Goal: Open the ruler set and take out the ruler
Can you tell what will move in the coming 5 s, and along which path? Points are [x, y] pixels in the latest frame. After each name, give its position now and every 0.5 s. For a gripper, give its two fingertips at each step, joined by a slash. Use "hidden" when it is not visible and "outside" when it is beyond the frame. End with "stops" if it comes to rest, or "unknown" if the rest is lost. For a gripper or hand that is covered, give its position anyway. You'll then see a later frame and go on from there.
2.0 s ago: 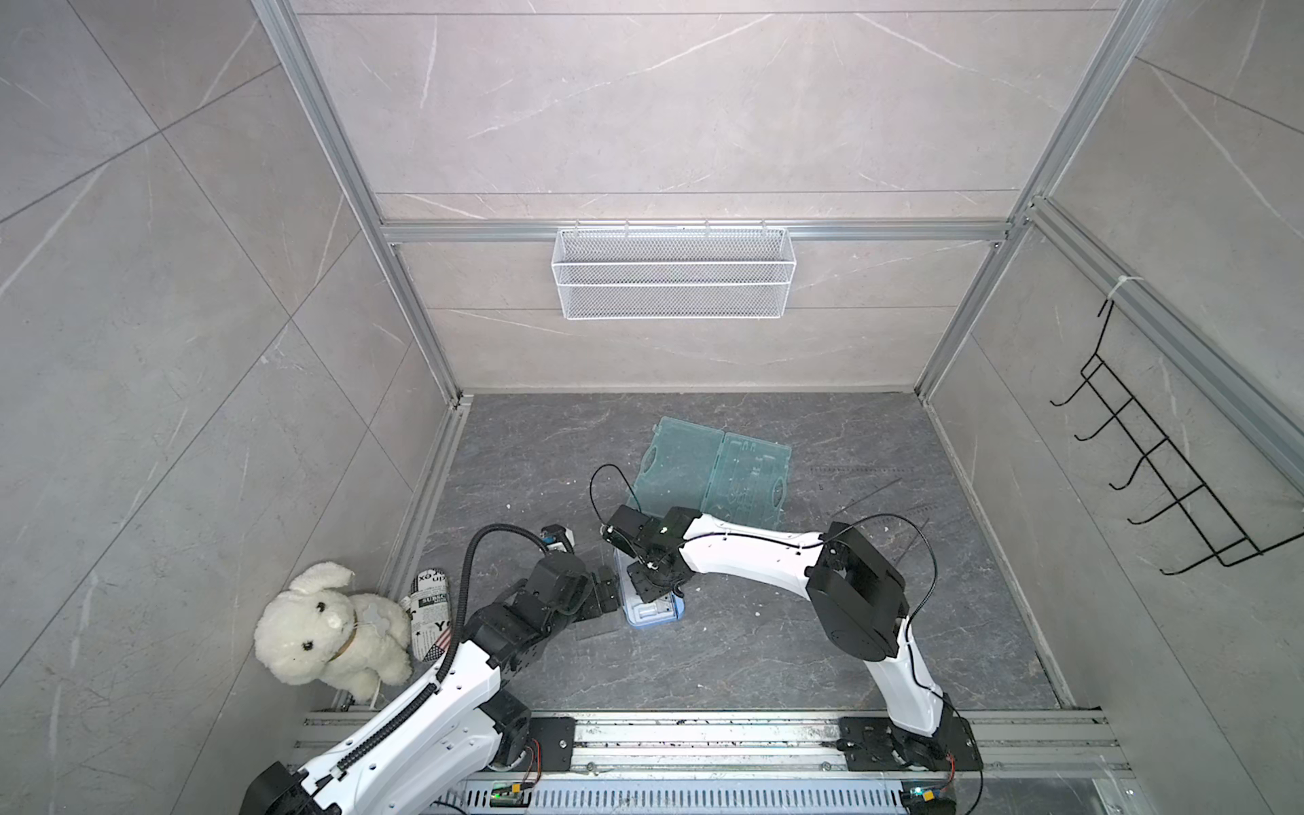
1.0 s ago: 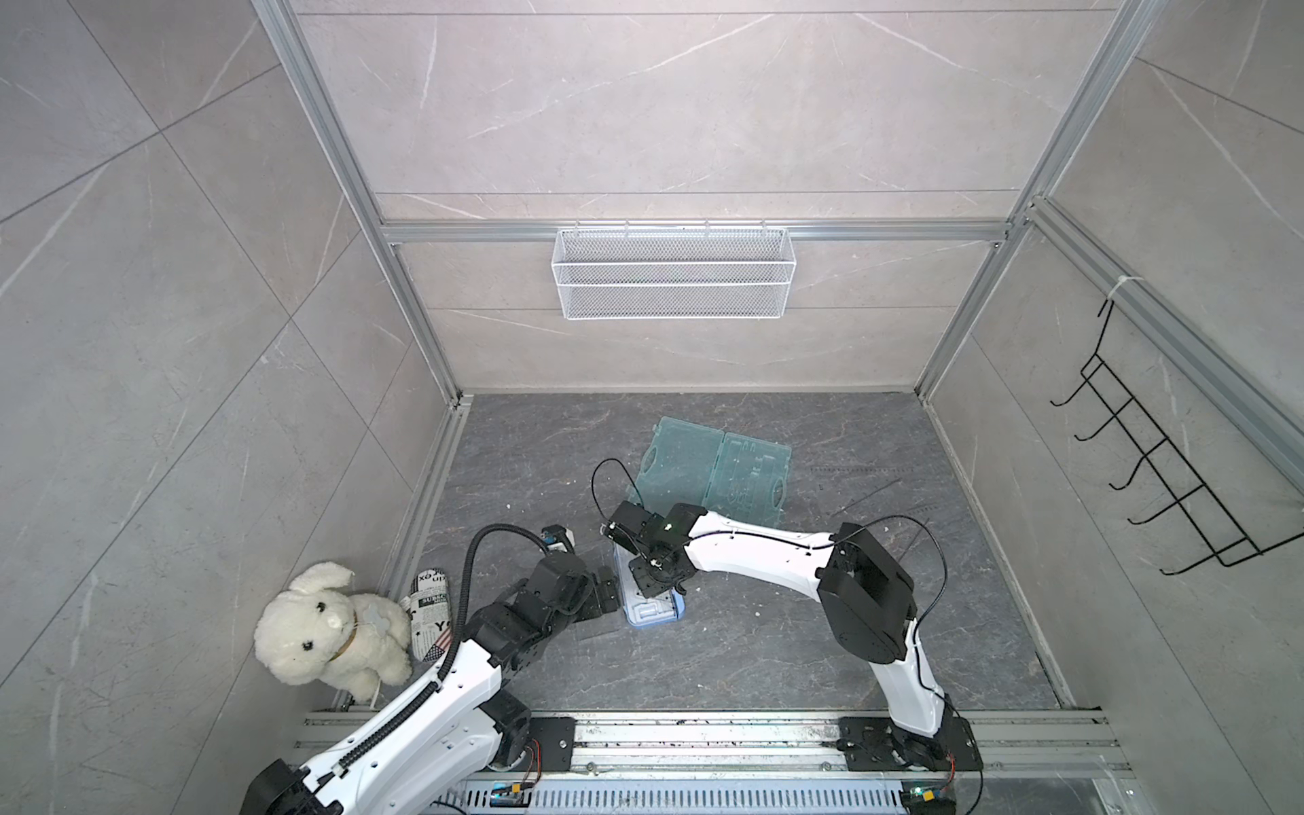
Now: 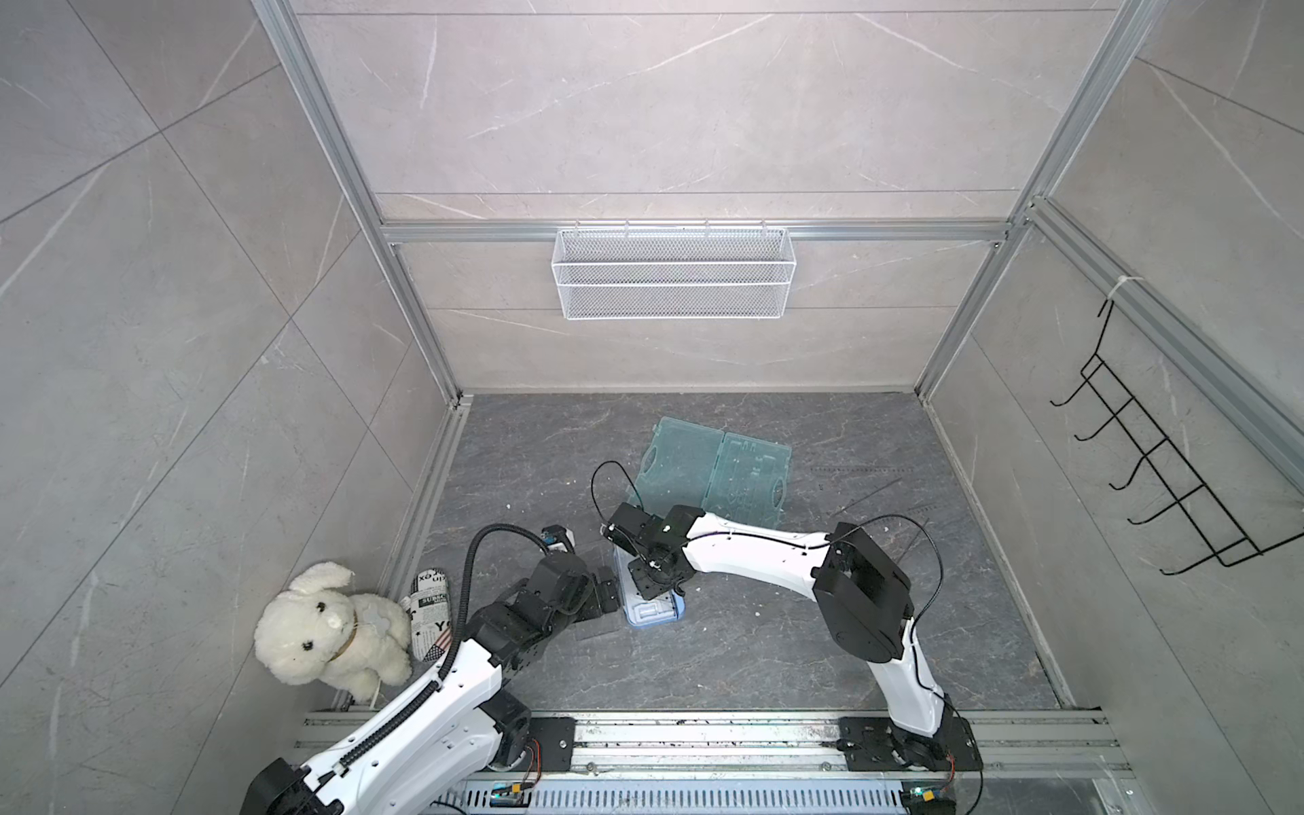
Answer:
clear straight ruler: [652, 577] [652, 577] [652, 577] [652, 576] [652, 574] [654, 571] [695, 550] [800, 552] [816, 554] stops
robot's left gripper: [567, 590]/[616, 578] [567, 590]/[615, 578] [567, 590]/[615, 578] [567, 591]/[615, 579] [567, 591]/[616, 579] [567, 591]/[616, 579] [579, 582]/[629, 576] [692, 565]/[739, 587] [734, 575]/[780, 602] stops
robot's right gripper: [648, 584]/[668, 573] [650, 584]/[666, 576] [652, 583]/[663, 577] [654, 579]/[661, 576] [662, 573]/[664, 572] [662, 568]/[663, 568] [694, 537]/[695, 537] [808, 553]/[809, 553] [822, 554]/[823, 554] [822, 555]/[822, 555] [816, 559]/[831, 565]

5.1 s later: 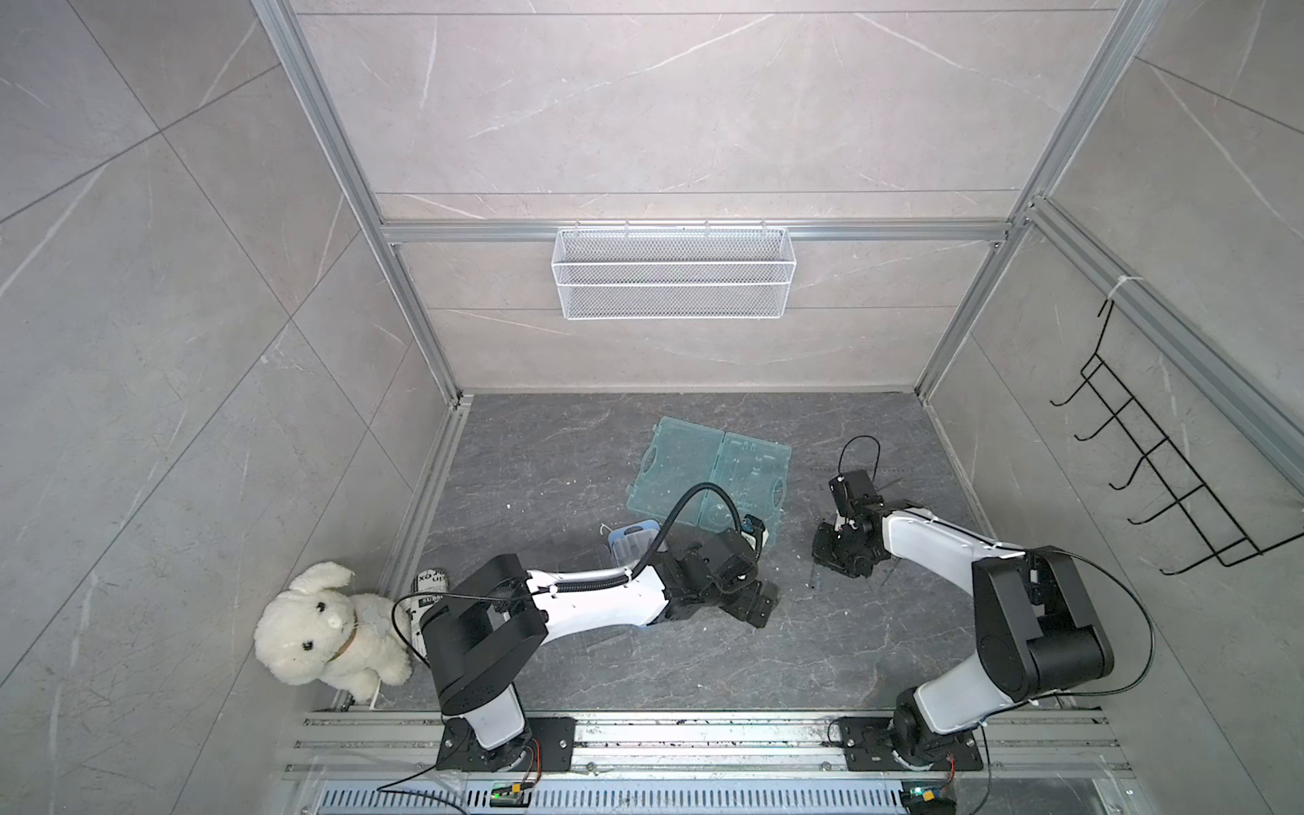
robot's left gripper: [732, 575]/[778, 601] [700, 570]/[747, 585] [615, 557]/[662, 548] [557, 605]/[601, 582] stops
robot's right gripper: [816, 559]/[832, 565] [815, 523]/[833, 530] [713, 555]/[727, 551] [655, 595]/[672, 584] [649, 583]/[679, 565] stops

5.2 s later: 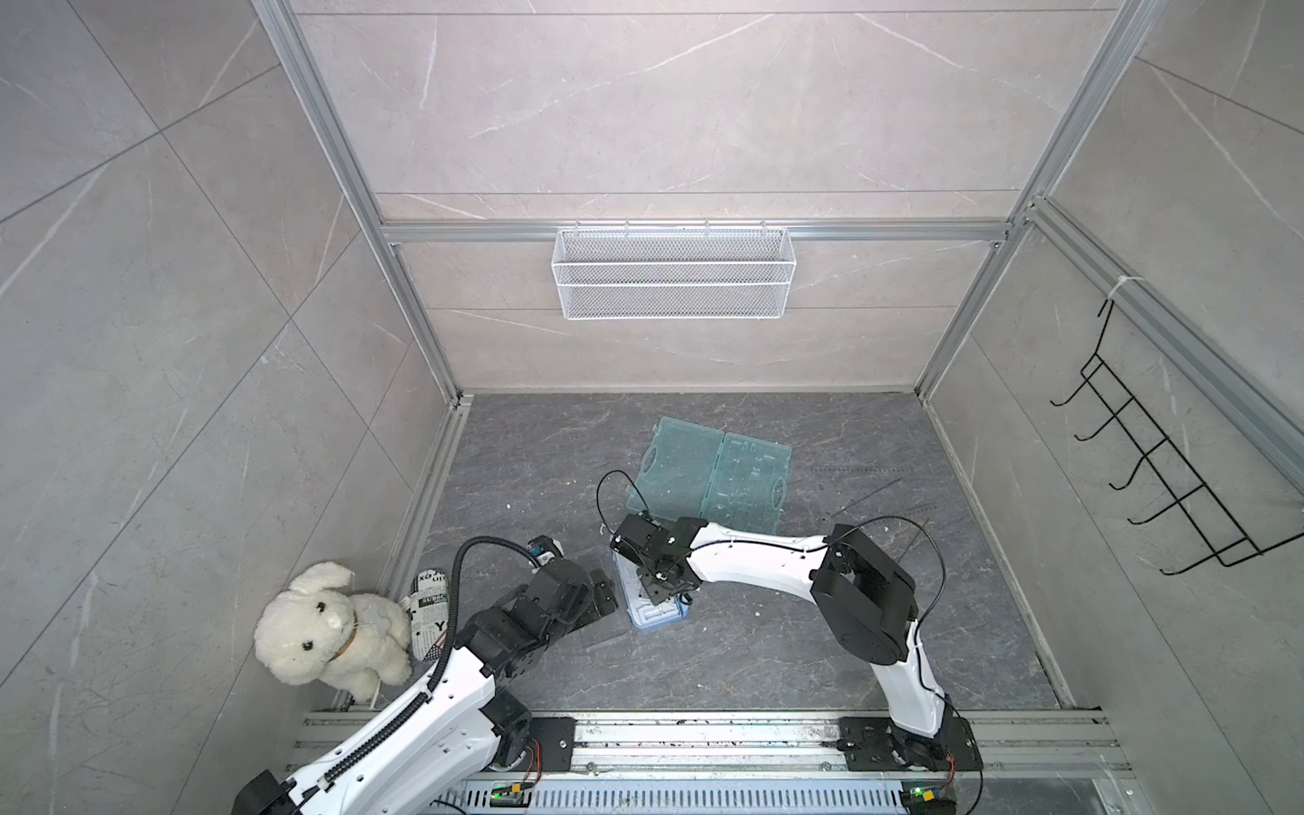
robot's right gripper: [656, 585]/[682, 570] [657, 584]/[679, 571] [659, 581]/[679, 569] [664, 577]/[680, 567] [666, 575]/[678, 567] [667, 570]/[678, 564] [667, 569]/[681, 560] [653, 570]/[683, 554] [648, 550]/[683, 542] [653, 557]/[682, 551] [652, 558]/[679, 553]

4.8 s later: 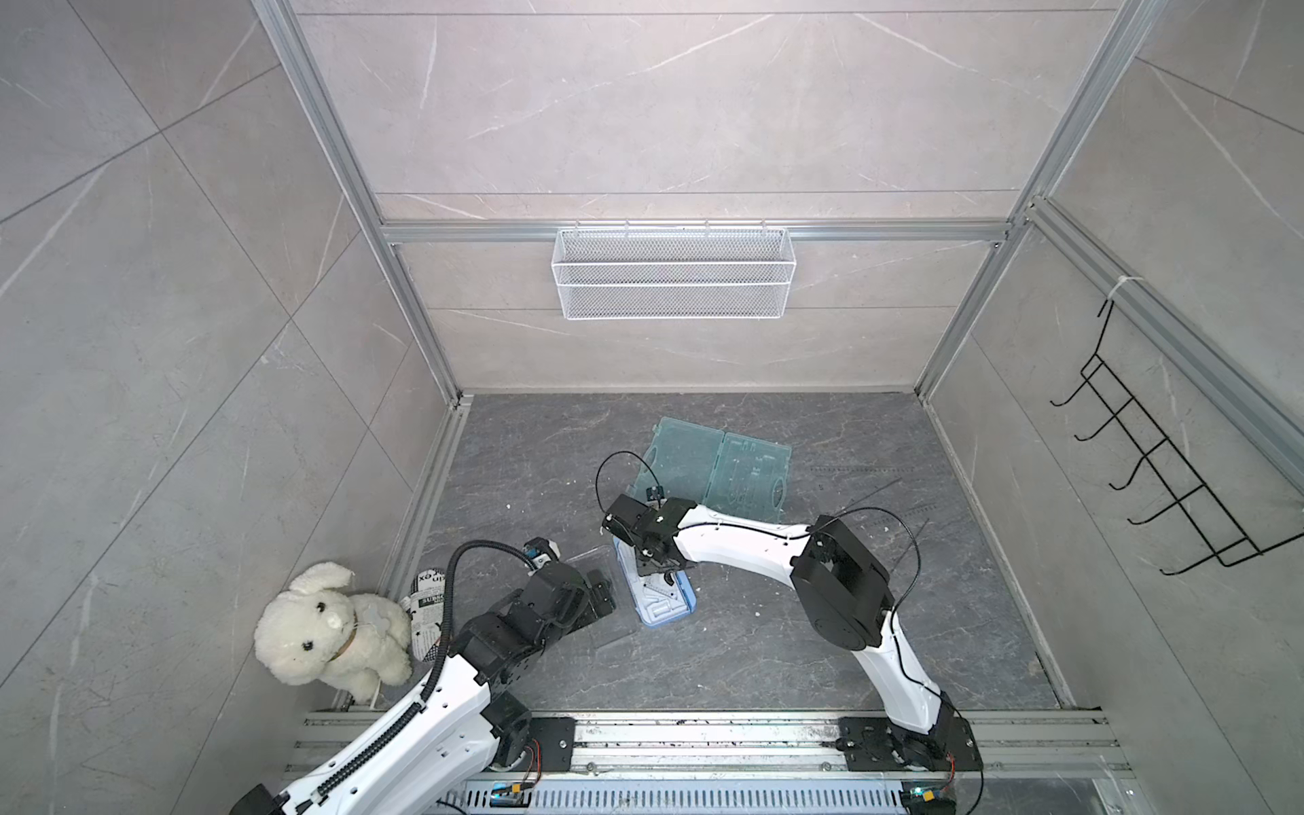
robot's left gripper: [563, 605]/[609, 582] [562, 605]/[608, 582] [562, 607]/[608, 584] [561, 607]/[608, 585] [561, 607]/[607, 585] [561, 607]/[607, 585] [561, 607]/[607, 585] [560, 609]/[606, 587] [560, 609]/[606, 587] [570, 604]/[616, 591] [590, 595]/[636, 586]
robot's right gripper: [651, 558]/[681, 553] [656, 556]/[676, 553] [660, 550]/[676, 548] [657, 547]/[679, 544] [653, 549]/[676, 545] [659, 549]/[673, 547] [660, 545]/[670, 543] [663, 544]/[670, 543] [662, 545]/[669, 544] [685, 576]/[707, 573] [671, 566]/[692, 564]

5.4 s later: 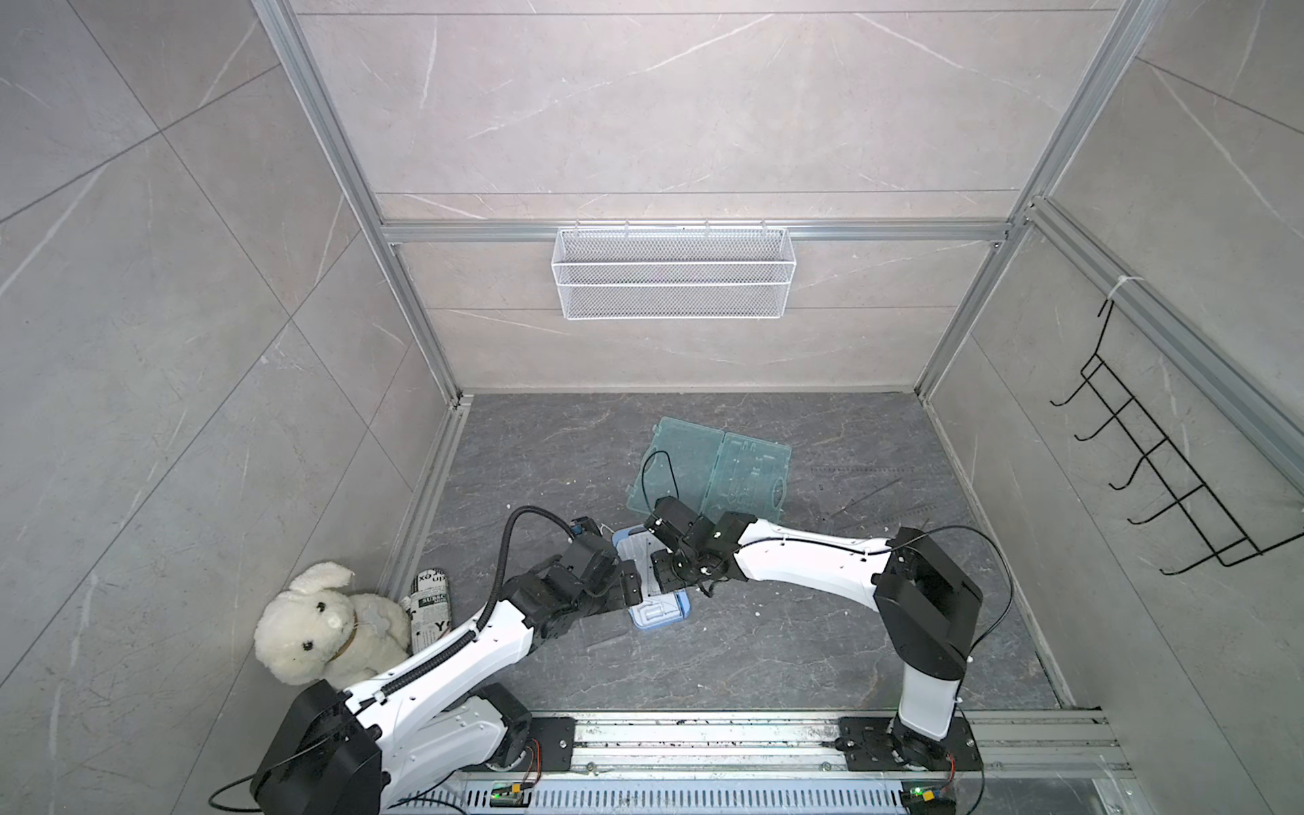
robot's left gripper: [592, 591]/[638, 579] [589, 593]/[636, 580] [589, 593]/[636, 580] [588, 594]/[636, 580] [588, 594]/[636, 581] [614, 582]/[652, 571] [633, 584]/[659, 575] [656, 571]/[685, 562] [666, 585]/[696, 573] [667, 592]/[697, 580] [675, 593]/[692, 587]
robot's right gripper: [656, 576]/[679, 568] [664, 585]/[684, 576] [671, 579]/[681, 575] [677, 576]/[680, 575] [675, 576]/[682, 573] [685, 577]/[687, 576] [692, 575]/[698, 573] [713, 555]/[731, 552] [721, 557]/[739, 554] stops

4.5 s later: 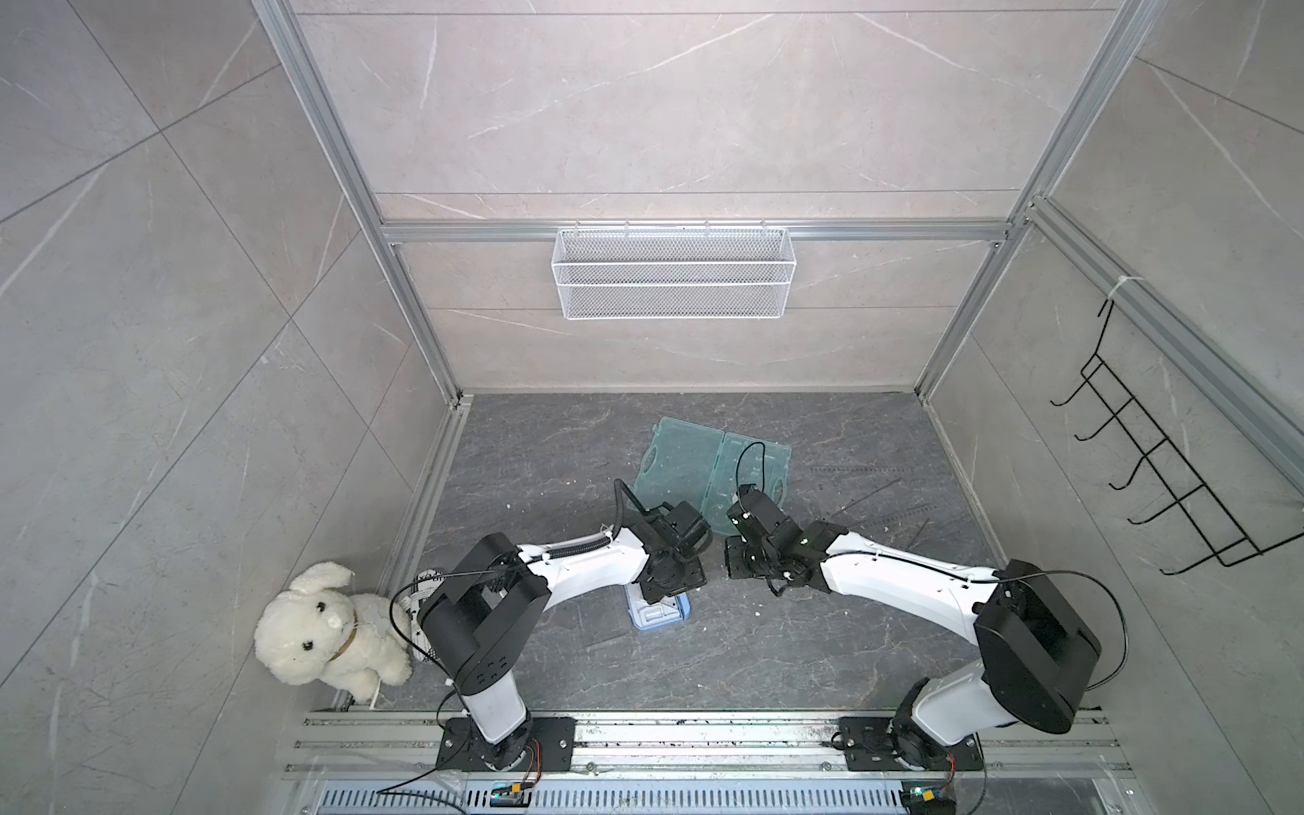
clear protractor: hidden hidden hidden hidden [748, 564] [807, 583] [846, 595] stops
robot's left gripper: [667, 592]/[697, 580] [675, 593]/[691, 587] [678, 591]/[687, 588] [673, 589]/[681, 587] [727, 548]/[735, 548] [821, 567]/[829, 569] [850, 605]/[860, 609] [837, 597]/[859, 608] [616, 435]/[650, 429] [483, 548]/[517, 531] [478, 533]/[521, 517]
robot's right gripper: [726, 555]/[744, 553] [726, 553]/[744, 551] [729, 557]/[747, 555] [730, 557]/[748, 555] [814, 523]/[835, 528] [926, 536]/[949, 550] [945, 549]/[969, 564] [944, 549]/[968, 564] [852, 504]/[882, 509] [851, 492]/[883, 494] [846, 501]/[877, 503]

